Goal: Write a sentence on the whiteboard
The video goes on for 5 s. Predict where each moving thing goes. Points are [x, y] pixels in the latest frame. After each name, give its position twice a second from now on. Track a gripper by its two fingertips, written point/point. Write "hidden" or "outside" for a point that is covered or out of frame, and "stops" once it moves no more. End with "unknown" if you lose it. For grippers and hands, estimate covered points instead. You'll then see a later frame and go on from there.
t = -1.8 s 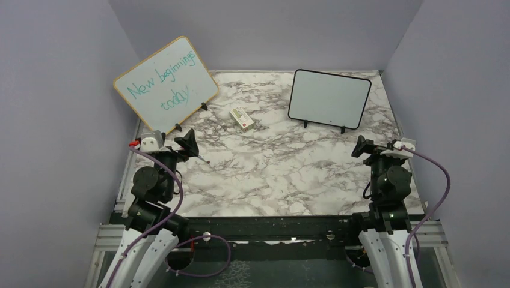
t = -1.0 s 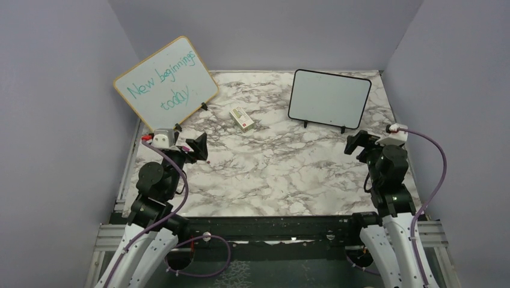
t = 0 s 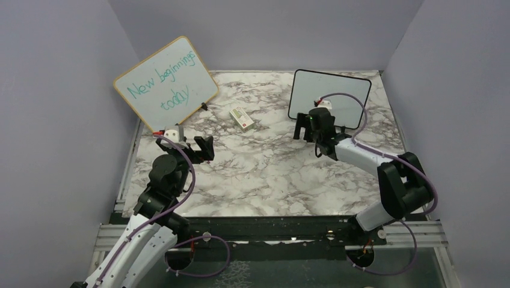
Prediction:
black-framed whiteboard: [329, 99] [329, 99] [329, 99] [329, 99] [306, 116] [283, 136] [280, 144] stops
robot's left gripper: [186, 136]/[211, 136] [189, 137]/[214, 137] [189, 137]/[214, 138] [189, 137]/[214, 138] [186, 137]/[212, 137] [183, 139]/[209, 138] [183, 139]/[208, 138] [186, 140]/[211, 138] [182, 144]/[206, 138] [186, 150]/[204, 142] [189, 154]/[201, 148]
robot's right gripper: [297, 130]/[318, 132] [298, 122]/[311, 124] [301, 120]/[308, 121] [302, 123]/[305, 123] [283, 145]/[286, 144] [266, 167]/[268, 167] [267, 176]/[270, 176] [264, 178]/[276, 174] [277, 170]/[300, 165] [295, 160]/[320, 158] [300, 159]/[326, 157]

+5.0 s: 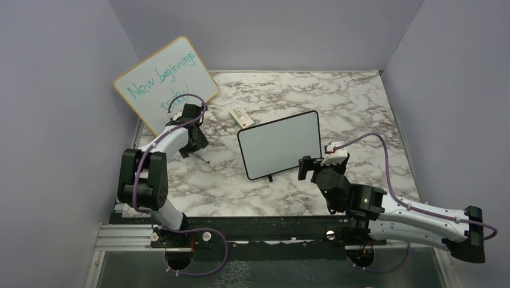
white marker pen: [198, 156] [198, 155] [198, 150] [199, 145] [213, 134] [229, 129] [244, 129] [252, 131] [255, 133] [260, 136] [275, 145]
magenta marker cap: hidden hidden hidden hidden [206, 120] [222, 113] [236, 113] [243, 115] [246, 118] [251, 121] [264, 134]
robot's left gripper: [188, 154]/[201, 147] [191, 154]/[198, 150] [194, 154]/[194, 153] [197, 142]/[197, 141] [209, 127]/[209, 127] [229, 123]/[229, 123] [242, 123]/[242, 123] [249, 124]/[250, 124] [252, 126]/[252, 126] [245, 132]/[252, 127] [227, 131]/[248, 139]
robot's right gripper: [300, 159]/[325, 157] [300, 157]/[326, 154] [296, 156]/[321, 151] [282, 158]/[305, 150] [264, 157]/[285, 148] [247, 148]/[268, 140] [242, 138]/[258, 134] [246, 136]/[254, 135] [251, 134]/[253, 134] [259, 138]/[261, 137] [276, 148]/[278, 147]

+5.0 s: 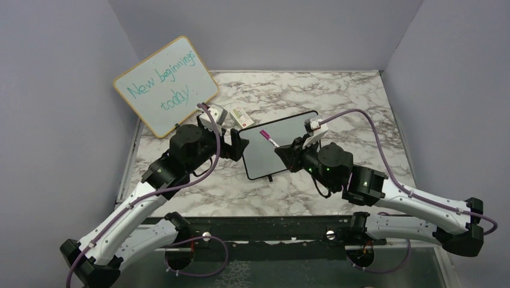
white marker pen: [277, 146] [274, 158] [272, 169] [270, 172] [269, 162] [267, 153] [268, 148] stops
magenta marker cap: [265, 134] [260, 150] [256, 165] [255, 172] [254, 164] [252, 155] [251, 151] [252, 152] stops
robot's left gripper: [227, 130]/[248, 140] [245, 137]/[255, 163] [260, 155]/[261, 173] [262, 172]/[262, 173] [261, 168]/[261, 169] [257, 156]/[257, 158] [256, 152]/[256, 153] [256, 153]/[257, 154] [259, 156]/[259, 157] stops
robot's right gripper: [277, 148]/[279, 147] [276, 163]/[278, 161] [274, 172]/[275, 170] [273, 174]/[274, 171] [271, 166]/[274, 161] [269, 147]/[283, 129] [285, 135]/[306, 121] [288, 142]/[309, 128] [274, 153]/[284, 138] [268, 150]/[273, 143] [266, 152]/[269, 147]

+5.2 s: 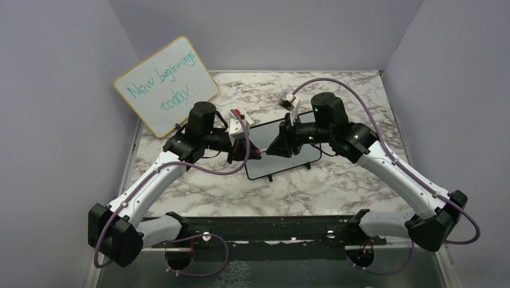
white marker pen: [271, 150] [272, 152] [273, 153] [274, 153] [277, 153] [286, 155] [292, 152] [298, 142] stops
magenta marker cap: [256, 152] [257, 154] [257, 154] [259, 154] [256, 154] [250, 154] [242, 141] hidden hidden hidden [212, 150]
robot's left gripper: [262, 154]/[262, 155] [262, 156]/[262, 157] [262, 156]/[262, 157] [263, 156]/[263, 157] [263, 156]/[263, 157] [255, 157]/[255, 158] [245, 140]/[245, 141] [219, 128]/[220, 129] [213, 146]/[214, 145] [210, 149]/[214, 148] [202, 149]/[217, 145]
robot's right gripper: [266, 152]/[269, 147] [268, 153]/[269, 151] [268, 154]/[269, 152] [270, 154]/[270, 152] [272, 154]/[273, 152] [289, 157]/[289, 154] [293, 153]/[294, 150] [297, 143]/[298, 141] [298, 143]/[300, 141] [297, 140]/[298, 139] [294, 142]/[296, 140]

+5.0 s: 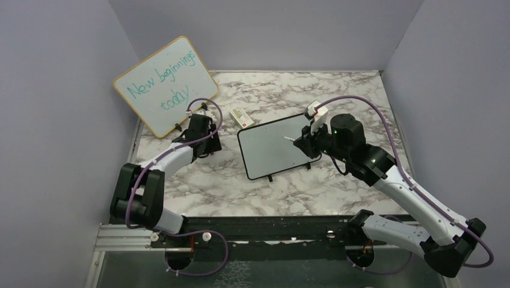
white marker pen: [299, 142] [293, 148] [279, 156] [267, 156] [262, 155] [261, 157] hidden hidden hidden hidden hidden
robot's left gripper: [201, 149]/[217, 145] [204, 127]/[224, 126] [223, 120]/[240, 126] [245, 124]/[252, 129] [250, 128]/[251, 129] stops
robot's right gripper: [294, 142]/[296, 140] [287, 147]/[289, 145] [272, 152]/[274, 151] [263, 154]/[266, 152] [258, 153]/[261, 151] [256, 153]/[258, 152] [251, 152]/[253, 150] [248, 150]/[250, 149] [247, 151]/[250, 150] stops

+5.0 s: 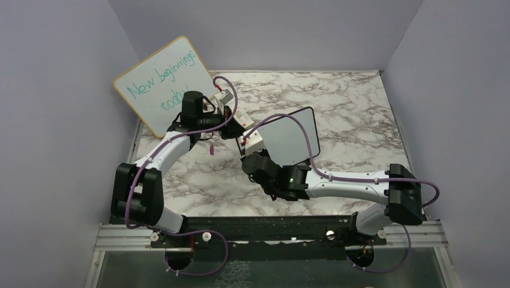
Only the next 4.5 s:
robot's right gripper: [250, 153]/[252, 152] [251, 158]/[253, 156] [252, 161]/[254, 159] [253, 152]/[256, 151] [254, 150]/[257, 149] [254, 151]/[256, 150] [252, 155]/[254, 154] [252, 156]/[254, 155] [255, 158]/[258, 157] [258, 159]/[261, 158]

